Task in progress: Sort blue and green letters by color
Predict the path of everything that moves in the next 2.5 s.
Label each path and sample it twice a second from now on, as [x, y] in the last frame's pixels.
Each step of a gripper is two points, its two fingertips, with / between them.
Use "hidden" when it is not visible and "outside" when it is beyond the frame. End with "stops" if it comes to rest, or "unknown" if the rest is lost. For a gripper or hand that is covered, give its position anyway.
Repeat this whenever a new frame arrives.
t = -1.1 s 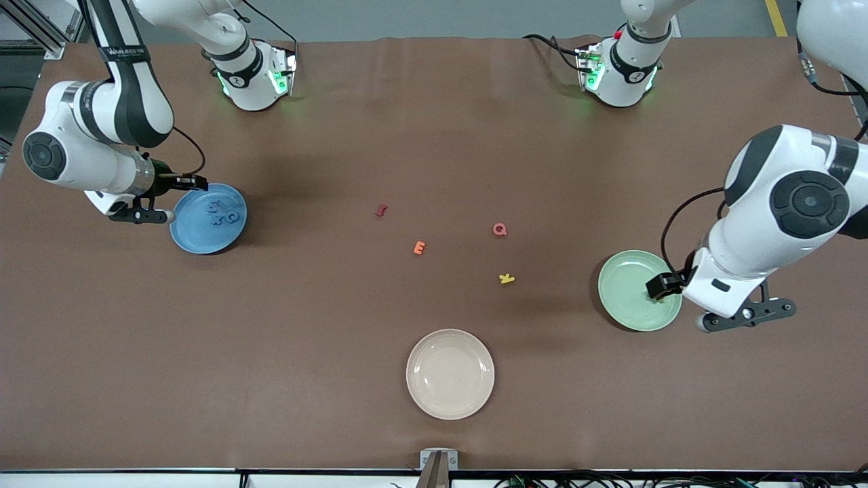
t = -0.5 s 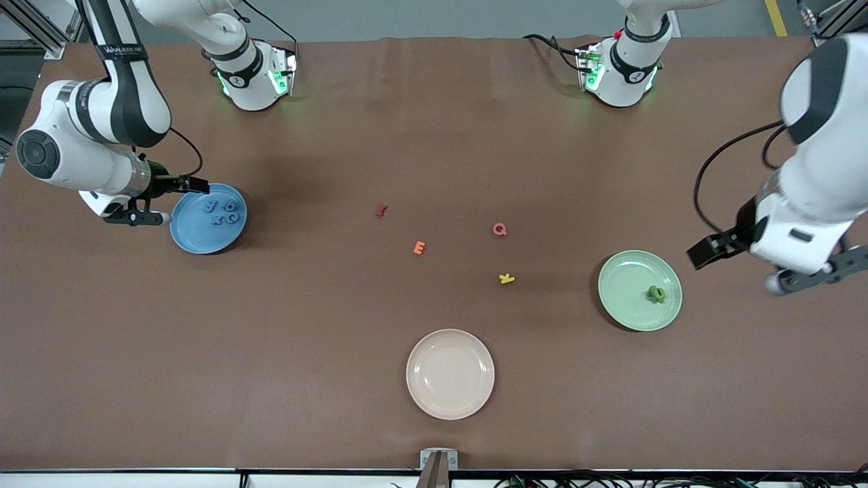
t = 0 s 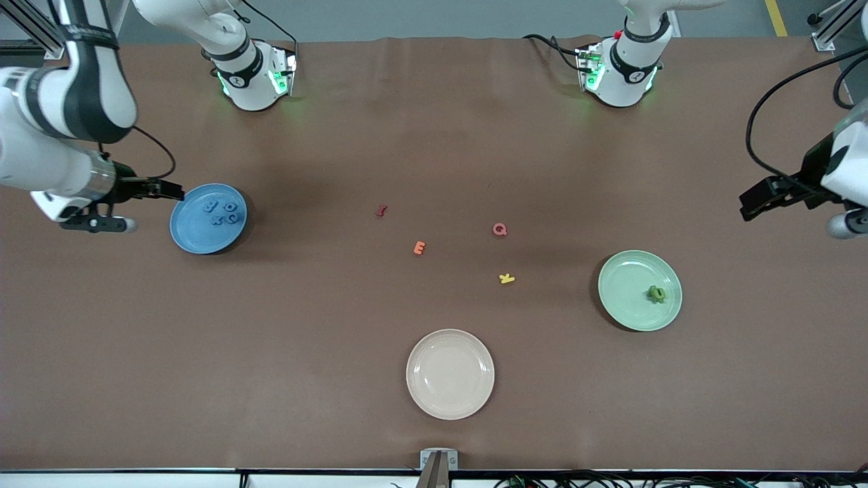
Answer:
robot's left gripper: [745, 217]/[802, 205] [741, 184]/[796, 176] [731, 174]/[787, 167] [730, 173]/[785, 167] [734, 174]/[790, 167] [735, 170]/[793, 165]
robot's right gripper: [143, 194]/[181, 196] [73, 206]/[122, 210] [64, 214]/[116, 217] [69, 207]/[120, 210] [52, 179]/[103, 180] [43, 156]/[97, 155]

